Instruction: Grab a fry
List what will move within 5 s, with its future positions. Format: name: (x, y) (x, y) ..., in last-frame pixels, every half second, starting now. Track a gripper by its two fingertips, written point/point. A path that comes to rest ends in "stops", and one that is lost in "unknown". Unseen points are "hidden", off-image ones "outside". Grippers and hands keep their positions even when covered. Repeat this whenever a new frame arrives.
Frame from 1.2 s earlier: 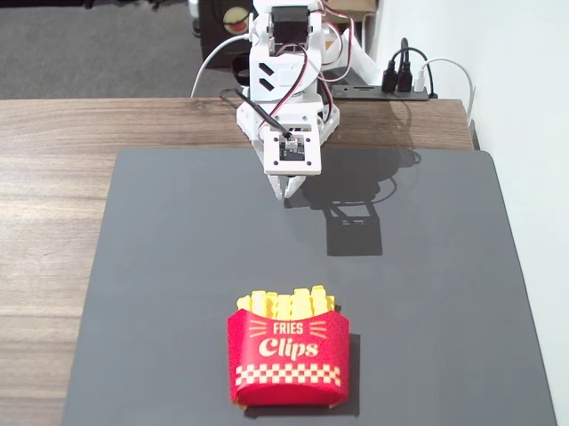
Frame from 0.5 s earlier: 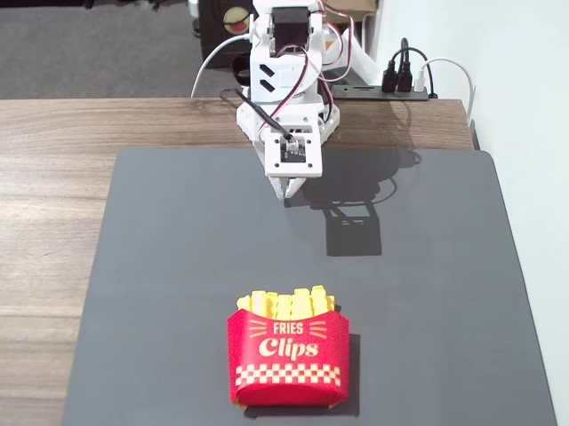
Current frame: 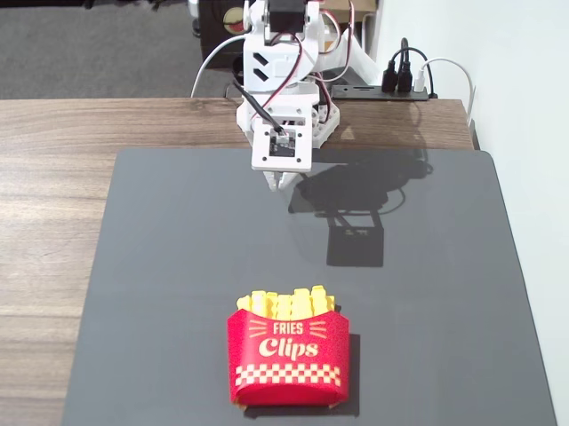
yellow crinkle fry clip: (261, 342) (261, 342) (261, 342) (261, 342) (262, 342) (262, 342) (263, 338) (265, 318) (267, 274) (267, 232) (263, 209)
gripper: (277, 189)/(277, 189) (241, 197)/(256, 199) (228, 236)/(263, 239) (235, 284)/(269, 286) (249, 307)/(278, 308) (256, 311)/(266, 312) (259, 311)/(266, 311) (255, 278)/(262, 278) (262, 234)/(268, 235) (261, 191)/(268, 192) (257, 172)/(264, 172)

